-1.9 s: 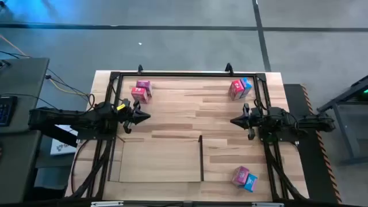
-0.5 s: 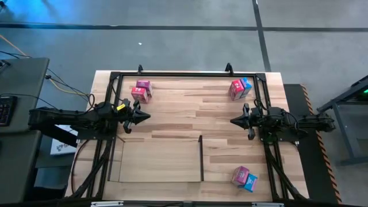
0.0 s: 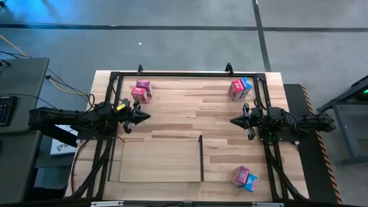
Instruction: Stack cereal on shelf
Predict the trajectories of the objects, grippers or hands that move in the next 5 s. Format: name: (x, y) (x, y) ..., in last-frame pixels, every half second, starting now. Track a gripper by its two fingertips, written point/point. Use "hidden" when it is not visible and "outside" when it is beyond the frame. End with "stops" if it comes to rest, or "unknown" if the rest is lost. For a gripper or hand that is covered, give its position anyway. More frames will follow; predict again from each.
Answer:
pink cereal box: (140, 95) (140, 95) (140, 95) (140, 95) (140, 95) (140, 95) (140, 95) (140, 95) (140, 92) (144, 96) (145, 106)
robot's left gripper: (150, 117)/(150, 117) (142, 89)/(142, 89) (146, 86)/(150, 90) (146, 88)/(148, 96) (141, 89)/(141, 96) (140, 87)/(140, 94) (139, 90)/(138, 98) (139, 92)/(139, 96) (137, 89)/(137, 94) (141, 91)/(141, 95) (143, 102)/(143, 106)

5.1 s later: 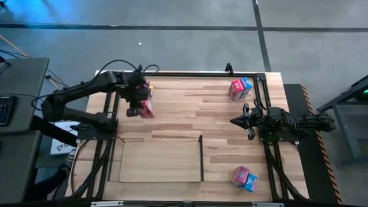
pink cereal box: (145, 109) (143, 124) (137, 142) (131, 150) hidden hidden hidden hidden hidden hidden (127, 151)
robot's left gripper: (143, 103)/(143, 107) (140, 118)/(139, 122) (138, 135)/(139, 139) (130, 142)/(133, 146) (129, 149)/(134, 151) (127, 152)/(132, 153) (122, 151)/(127, 151) (123, 149)/(129, 151) (121, 146)/(131, 149) (125, 134)/(134, 138) (145, 113)/(150, 120)

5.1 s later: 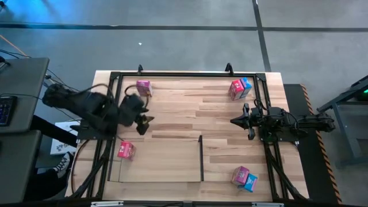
robot's left gripper: (149, 110)/(154, 117) (160, 98)/(164, 105) (164, 94)/(166, 100) (161, 87)/(162, 93) stops
robot's right gripper: (230, 121)/(230, 121) (230, 121)/(230, 121) (230, 121)/(230, 121) (230, 120)/(230, 120) (244, 92)/(244, 92) (244, 91)/(244, 91) (232, 86)/(237, 85) (230, 85)/(239, 83) (231, 86)/(241, 84) (232, 86)/(241, 84) (228, 88)/(237, 85)

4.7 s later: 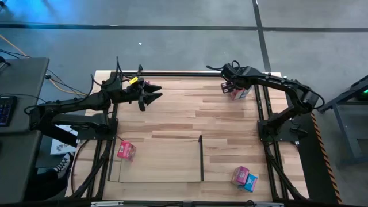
pink cereal box: (236, 90) (231, 90) (231, 90) (231, 90) (230, 90) (219, 91) (195, 105) (179, 129) (181, 144) stops
robot's left gripper: (162, 88)/(162, 93) (162, 88)/(162, 93) (162, 88)/(162, 93) (162, 88)/(162, 93) (162, 88)/(162, 93) (162, 88)/(162, 93) (157, 74)/(157, 80) stops
robot's right gripper: (231, 87)/(240, 84) (225, 87)/(233, 84) (225, 85)/(233, 81) (224, 86)/(232, 84) (224, 89)/(232, 86) (223, 88)/(227, 86) (191, 103)/(193, 100) (176, 132)/(177, 127) (182, 148)/(180, 143) stops

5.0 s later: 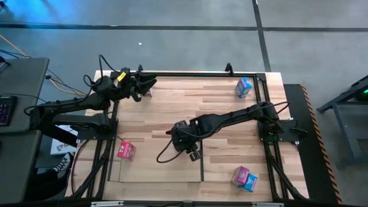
robot's right gripper: (183, 149)/(180, 143) (182, 150)/(180, 144) (182, 150)/(179, 143) (185, 149)/(180, 140) (187, 142)/(181, 134) (189, 139)/(182, 132) (189, 133)/(183, 125) (190, 127)/(188, 117) (201, 120)/(201, 119) (198, 122)/(198, 121) (183, 138)/(181, 126)

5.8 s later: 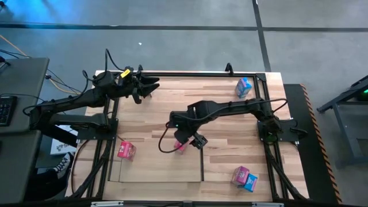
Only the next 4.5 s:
robot's right gripper: (189, 143)/(180, 132) (186, 143)/(178, 133) (187, 145)/(180, 136) (184, 144)/(180, 137) (184, 144)/(182, 136) (187, 144)/(187, 137) (189, 145)/(192, 139) (192, 142)/(195, 135) (193, 143)/(196, 137) (194, 145)/(197, 139)

